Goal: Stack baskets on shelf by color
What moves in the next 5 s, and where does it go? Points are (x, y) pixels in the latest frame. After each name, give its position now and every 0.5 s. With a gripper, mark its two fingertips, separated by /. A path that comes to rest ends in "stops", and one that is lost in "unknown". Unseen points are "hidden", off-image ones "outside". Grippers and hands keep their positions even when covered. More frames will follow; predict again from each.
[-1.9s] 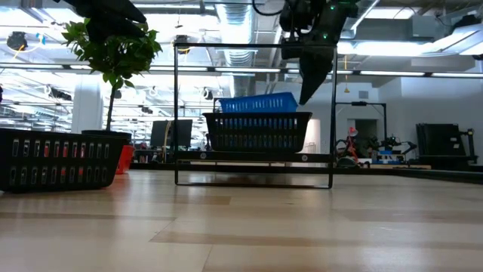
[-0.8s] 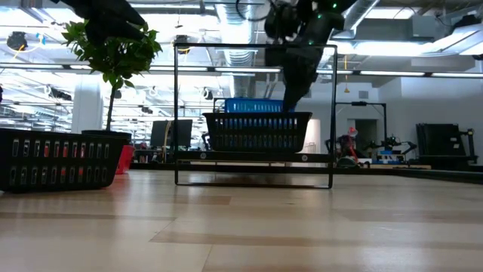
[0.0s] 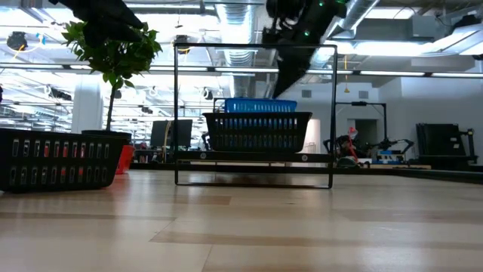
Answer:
blue plastic basket: (261, 116) (254, 131) (252, 132) stops
red plastic basket: (89, 159) (89, 159) (89, 159) (89, 159) (89, 159) (89, 159) (89, 159) (92, 154) (109, 125) (131, 86) (138, 79)
robot's left gripper: (142, 40)/(144, 28) (141, 42)/(143, 30) (139, 45)/(141, 34) (136, 49)/(139, 37) (124, 79)/(128, 75) (110, 129)/(116, 130) (103, 152)/(108, 157) (104, 165)/(104, 165) (129, 130)/(129, 130) (152, 65)/(152, 65) (158, 70)/(158, 70)
robot's right gripper: (272, 96)/(272, 96) (272, 94)/(273, 94) (293, 123)/(293, 123) (292, 125)/(292, 125) (269, 87)/(269, 87) (269, 59)/(269, 59) (270, 51)/(270, 51) (271, 46)/(271, 46) (269, 48)/(269, 48) (225, 3)/(223, 7) (188, 15)/(186, 16)

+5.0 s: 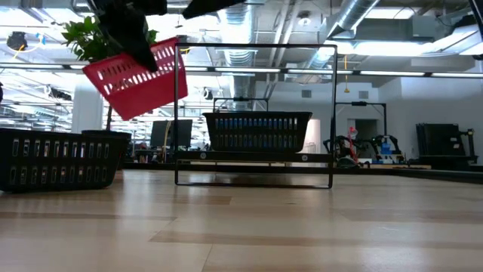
red plastic basket: (138, 79) (143, 70) (143, 57) (145, 53) (149, 48) (160, 45) (180, 45) (189, 27) (190, 0) (192, 1) (196, 4)
robot's left gripper: (158, 70)/(158, 70) (164, 54)/(164, 54) (154, 37)/(154, 37) (147, 30)/(147, 30) (142, 25)/(142, 25) (145, 30)/(145, 30) (156, 14)/(142, 2) outside outside (171, 19)/outside (176, 19)/(176, 18)
robot's right gripper: (188, 15)/(186, 16) outside outside/(178, 1) outside (192, 4)/(182, 10) (188, 10)/(186, 11) (191, 18)/(191, 18) outside outside outside outside

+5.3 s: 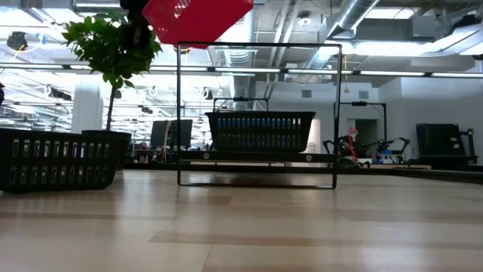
red plastic basket: (198, 9) (214, 10) (227, 13) (240, 16) (244, 28) (247, 42) (249, 60) (247, 89) (246, 113) (247, 125) hidden
robot's left gripper: (180, 31)/(180, 31) (194, 29)/(194, 29) (210, 32)/(210, 32) (215, 28)/(215, 28) (217, 26)/(217, 26) (215, 16)/(219, 4) outside outside outside outside outside
robot's right gripper: outside outside outside outside/(239, 1) (251, 14)/(251, 16) (258, 24)/(258, 24) (262, 50)/(262, 50) (262, 89)/(262, 89) (258, 112)/(258, 112) (259, 117)/(259, 117) (260, 117)/(258, 116)

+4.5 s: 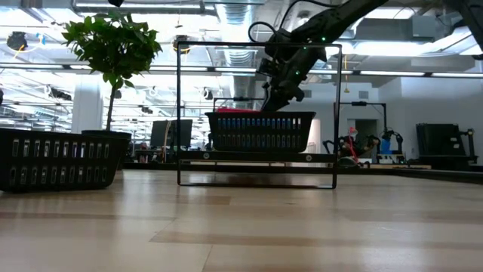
blue plastic basket: hidden hidden hidden hidden hidden hidden hidden (19, 107) (95, 48) (194, 43) (204, 45)
black plastic basket: (53, 160) (53, 160) (53, 160) (53, 160) (53, 160) (53, 160) (61, 160) (78, 160) (86, 160) stops
robot's left gripper: outside outside (130, 47)/(136, 25) (32, 96)/(24, 67) outside outside outside outside (65, 54)/(65, 54) (181, 55)/(181, 55) (189, 55)/(189, 55)
robot's right gripper: (259, 117)/(259, 117) (260, 117)/(258, 116) (262, 70)/(261, 75) (274, 32)/(269, 43) (278, 19)/(271, 33) (280, 17)/(273, 31) (280, 18)/(274, 32) (280, 11)/(274, 27) outside outside outside

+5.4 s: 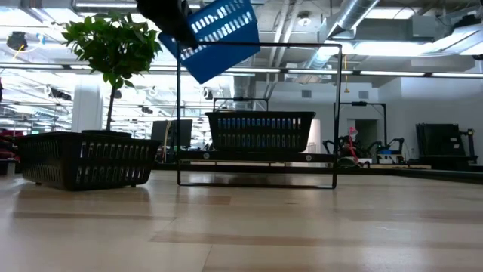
blue plastic basket: (213, 39) (224, 33) (228, 32) (228, 34) (244, 43) (249, 79) (246, 107) (247, 107) (247, 102) (246, 99) (246, 97)
robot's left gripper: (198, 47)/(198, 47) (212, 33)/(212, 33) (219, 25)/(219, 25) (220, 14)/(217, 9) outside outside outside stops
robot's right gripper: outside (241, 2)/(238, 7) (246, 11)/(245, 12) (244, 12)/(244, 12) (252, 24)/(252, 24) (266, 78)/(266, 78) (259, 103)/(259, 103) (261, 103)/(260, 103) (259, 92)/(259, 92) (259, 92)/(259, 92) (258, 87)/(258, 87)

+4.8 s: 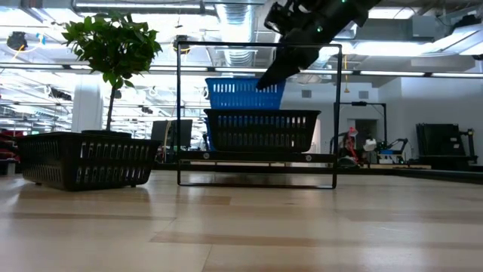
blue plastic basket: (245, 97) (246, 103) (247, 113) (248, 121) (249, 129) stops
robot's right gripper: (258, 87)/(258, 87) (261, 91)/(261, 91) (258, 102)/(258, 102) (261, 104)/(261, 104) (259, 92)/(259, 93) (368, 64)/(366, 78) outside outside outside outside outside

